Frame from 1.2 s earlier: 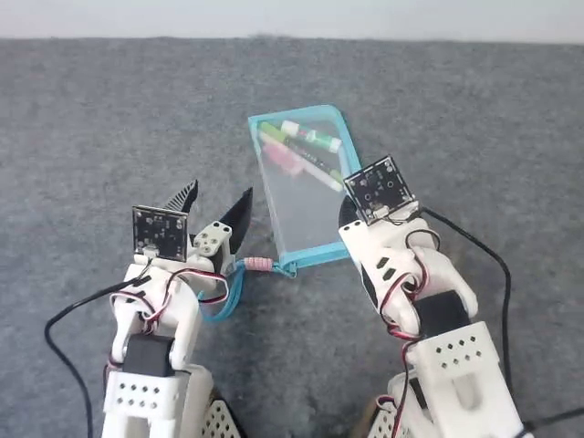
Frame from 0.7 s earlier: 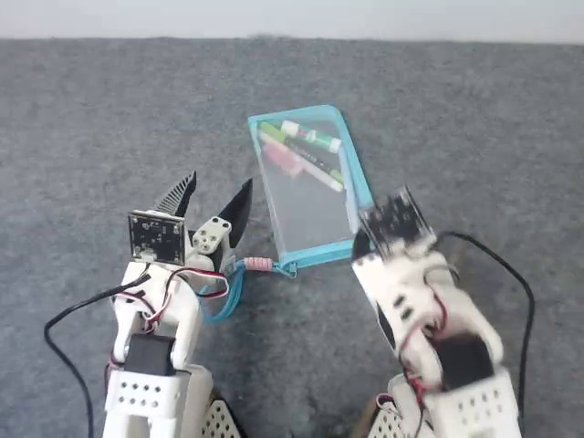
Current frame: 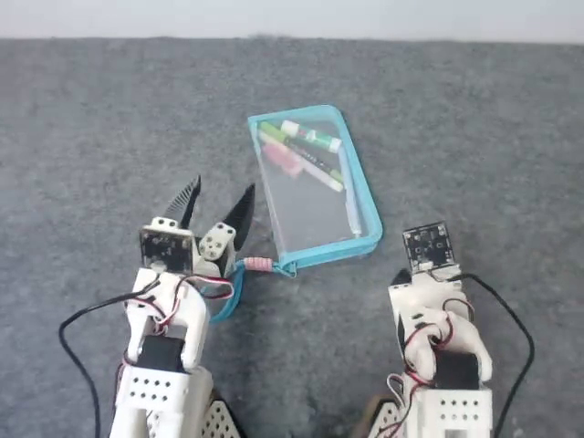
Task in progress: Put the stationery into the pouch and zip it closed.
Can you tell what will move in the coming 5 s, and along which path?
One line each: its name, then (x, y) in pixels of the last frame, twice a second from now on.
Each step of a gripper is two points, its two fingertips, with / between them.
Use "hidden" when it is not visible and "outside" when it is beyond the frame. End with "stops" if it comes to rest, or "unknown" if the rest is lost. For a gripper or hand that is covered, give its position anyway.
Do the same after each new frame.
left gripper: (200, 174)/(255, 183) (206, 259)/(259, 262) (206, 261)/(259, 264) (204, 274)/(256, 279) stops
right gripper: (404, 267)/(412, 266) (403, 298)/(411, 297) stops

